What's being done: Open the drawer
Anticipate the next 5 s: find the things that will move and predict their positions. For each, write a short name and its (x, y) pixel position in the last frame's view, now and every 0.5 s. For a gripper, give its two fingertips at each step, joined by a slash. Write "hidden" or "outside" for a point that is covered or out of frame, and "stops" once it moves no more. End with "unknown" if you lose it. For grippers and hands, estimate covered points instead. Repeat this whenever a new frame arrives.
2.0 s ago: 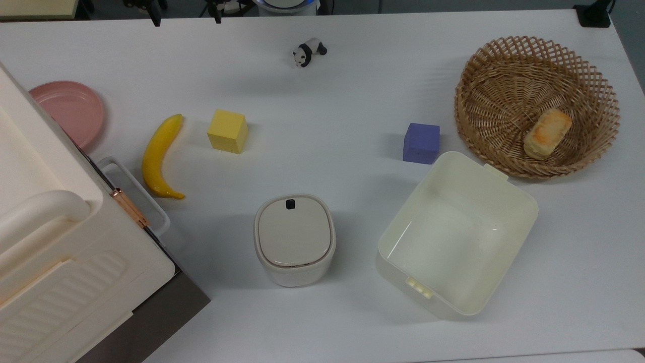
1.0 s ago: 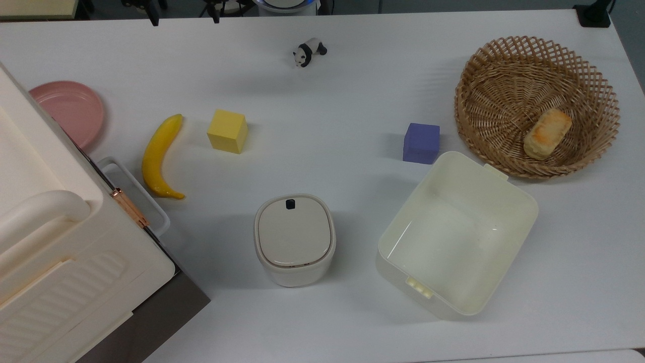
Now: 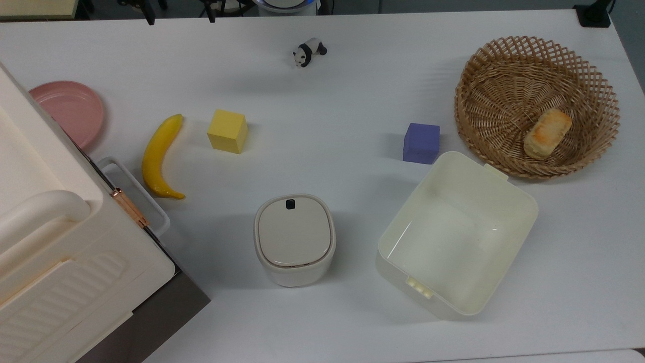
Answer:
gripper: (156, 21)/(211, 19) (156, 21)/(211, 19) (156, 23)/(211, 21) (144, 63)/(199, 63) (113, 103)/(169, 103) (103, 133)/(161, 133) (103, 138)/(160, 136) (106, 163)/(163, 161) (112, 172)/(168, 167) (119, 175)/(173, 170) (125, 179)/(176, 173)

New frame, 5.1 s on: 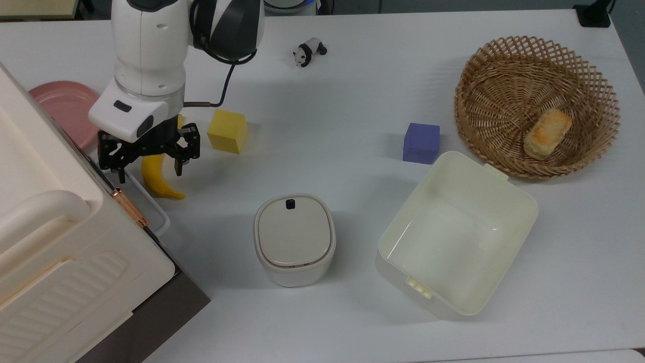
wooden drawer with white handle: (83, 232) (88, 228) (96, 222) (108, 215) (127, 202) (144, 191) (156, 183) stops
gripper: (125, 179)/(176, 173) (130, 180)/(175, 174) (140, 179)/(167, 175) (152, 169)/(177, 164) (175, 155)/(196, 149) (193, 145)/(212, 138) (205, 138)/(224, 131) (237, 121)/(255, 113) (241, 100)/(272, 91) (194, 37)/(250, 33) (181, 29)/(237, 29)

